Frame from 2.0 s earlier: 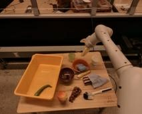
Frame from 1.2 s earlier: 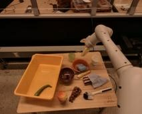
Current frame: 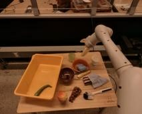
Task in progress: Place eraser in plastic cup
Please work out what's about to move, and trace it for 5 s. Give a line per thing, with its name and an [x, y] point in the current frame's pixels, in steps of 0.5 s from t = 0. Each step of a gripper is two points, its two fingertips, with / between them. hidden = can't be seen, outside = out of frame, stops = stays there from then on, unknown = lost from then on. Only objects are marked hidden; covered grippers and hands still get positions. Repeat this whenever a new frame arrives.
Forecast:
robot's right gripper: [81, 55]/[81, 43] [81, 55]/[81, 43] [86, 60]/[83, 47] [92, 65]/[88, 51] [90, 68]/[86, 54] [90, 75]/[85, 61] [90, 79]/[85, 65] [90, 82]/[84, 68] [89, 82]/[84, 68] [88, 85]/[83, 71] [88, 87]/[83, 73]

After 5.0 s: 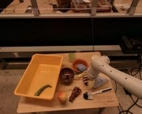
black and white striped eraser: [90, 80] [90, 80] [91, 81] [92, 81] [92, 81] [92, 81] [92, 80] [92, 72] [91, 65] [88, 60] [86, 58]
grey cloth: [98, 81] [98, 81] [99, 80] [100, 81] [101, 81] [101, 81] [101, 82] [99, 79] [97, 77] [96, 77] [95, 77]
robot's right gripper: [88, 87]/[83, 73] [87, 87]/[84, 76] [88, 86]/[85, 78] [89, 88]/[85, 77] [91, 88]/[87, 76] [90, 86]/[88, 78] [89, 82]/[88, 78] [88, 73]/[87, 70] [87, 65]/[86, 61] [84, 60]/[83, 57] [83, 59]/[82, 55]

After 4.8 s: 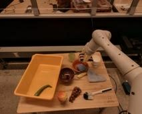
black and white striped eraser: [86, 58] [86, 58] [84, 56] [80, 52] [75, 49] [74, 51] [73, 52] [72, 52] [71, 53] stops
robot's right gripper: [82, 59]/[81, 55] [82, 59]/[81, 55] [80, 56]/[79, 53] [75, 49]/[74, 46] [72, 52]/[70, 48] [70, 54]/[69, 51] [70, 54]/[68, 51] [69, 54]/[67, 51] [69, 55]/[67, 51] [71, 58]/[66, 49] [71, 58]/[65, 49]

